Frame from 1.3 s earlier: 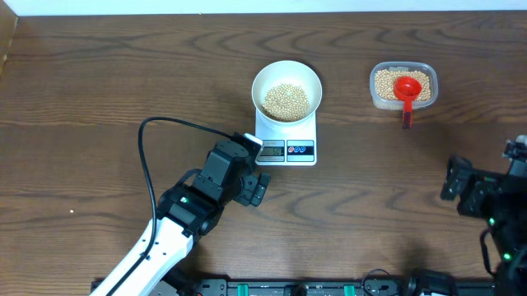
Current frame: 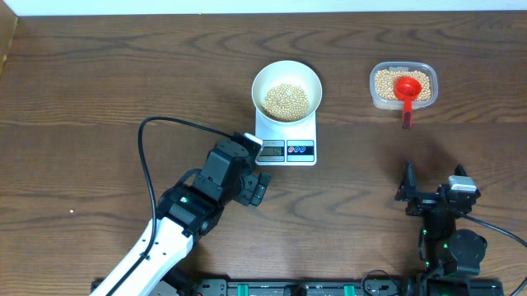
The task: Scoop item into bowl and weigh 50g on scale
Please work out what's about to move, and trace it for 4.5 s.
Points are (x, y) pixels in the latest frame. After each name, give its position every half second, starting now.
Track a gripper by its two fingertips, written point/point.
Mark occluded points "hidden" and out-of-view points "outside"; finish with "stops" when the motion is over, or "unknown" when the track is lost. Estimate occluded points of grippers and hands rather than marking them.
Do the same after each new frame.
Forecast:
robot's left gripper: (232, 158)/(265, 175) (232, 158)/(265, 175) (232, 158)/(265, 175) (221, 164)/(256, 182) (185, 163)/(224, 171) (151, 167)/(192, 166) (145, 167)/(186, 165) stops

